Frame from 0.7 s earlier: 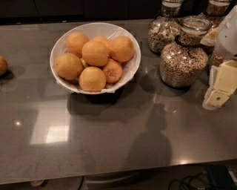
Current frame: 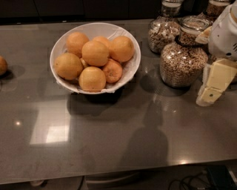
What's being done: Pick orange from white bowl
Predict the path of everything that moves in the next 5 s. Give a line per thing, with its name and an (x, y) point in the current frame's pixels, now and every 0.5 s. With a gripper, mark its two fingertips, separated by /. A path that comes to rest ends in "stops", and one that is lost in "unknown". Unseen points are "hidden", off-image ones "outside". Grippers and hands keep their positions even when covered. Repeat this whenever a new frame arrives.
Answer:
robot gripper with cream fingers: (197, 40)/(201, 104) (183, 33)/(187, 97) (169, 26)/(172, 90) (160, 21)/(162, 85) (151, 17)/(153, 78) (141, 18)/(143, 69) (133, 18)/(136, 63) (128, 19)/(131, 61) (124, 23)/(127, 61) (122, 27)/(124, 63) (121, 32)/(123, 65)

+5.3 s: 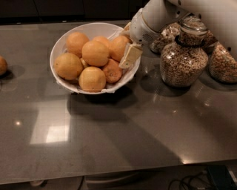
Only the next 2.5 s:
orange: (122, 49) (122, 49) (122, 49) (122, 49) (122, 48) (121, 42)
robot gripper with cream fingers: (120, 35)/(122, 67) (119, 37)/(121, 64) (119, 38)/(121, 62) (119, 38)/(121, 62) (119, 37)/(121, 62) (118, 30)/(122, 57)

